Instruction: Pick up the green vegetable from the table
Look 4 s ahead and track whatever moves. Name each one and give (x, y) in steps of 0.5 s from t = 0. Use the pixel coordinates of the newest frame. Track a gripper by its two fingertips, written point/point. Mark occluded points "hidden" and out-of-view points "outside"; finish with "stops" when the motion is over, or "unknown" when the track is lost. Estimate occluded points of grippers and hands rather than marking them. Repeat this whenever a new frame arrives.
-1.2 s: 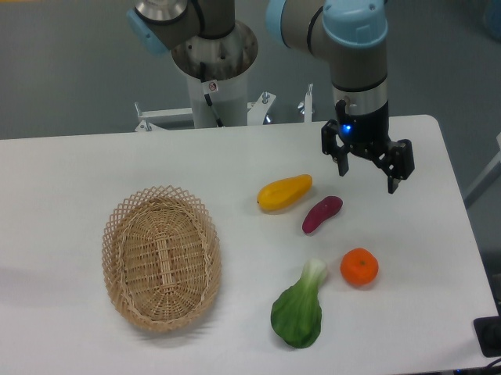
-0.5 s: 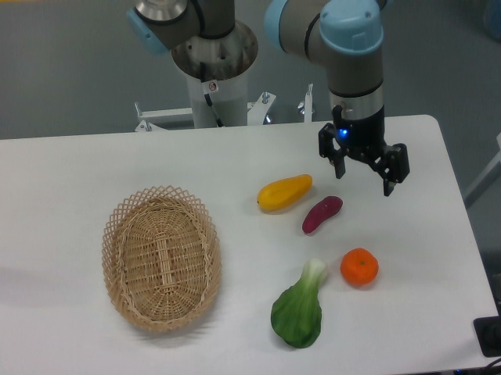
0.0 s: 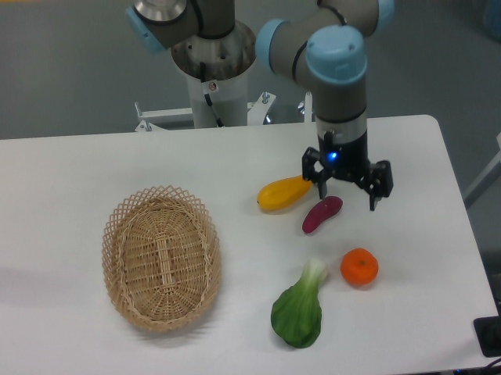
green bok choy: (299, 305) (299, 305) (299, 305) (299, 305) (301, 305) (306, 305) (320, 283) (321, 237) (326, 217)
gripper: (371, 206)/(325, 197) (343, 248)/(303, 232) (332, 271)/(297, 250) (325, 279)/(291, 257) (317, 277)/(303, 268) (327, 274)/(314, 266) (343, 250)/(328, 242) (345, 200)/(331, 190) (354, 185)/(340, 175)

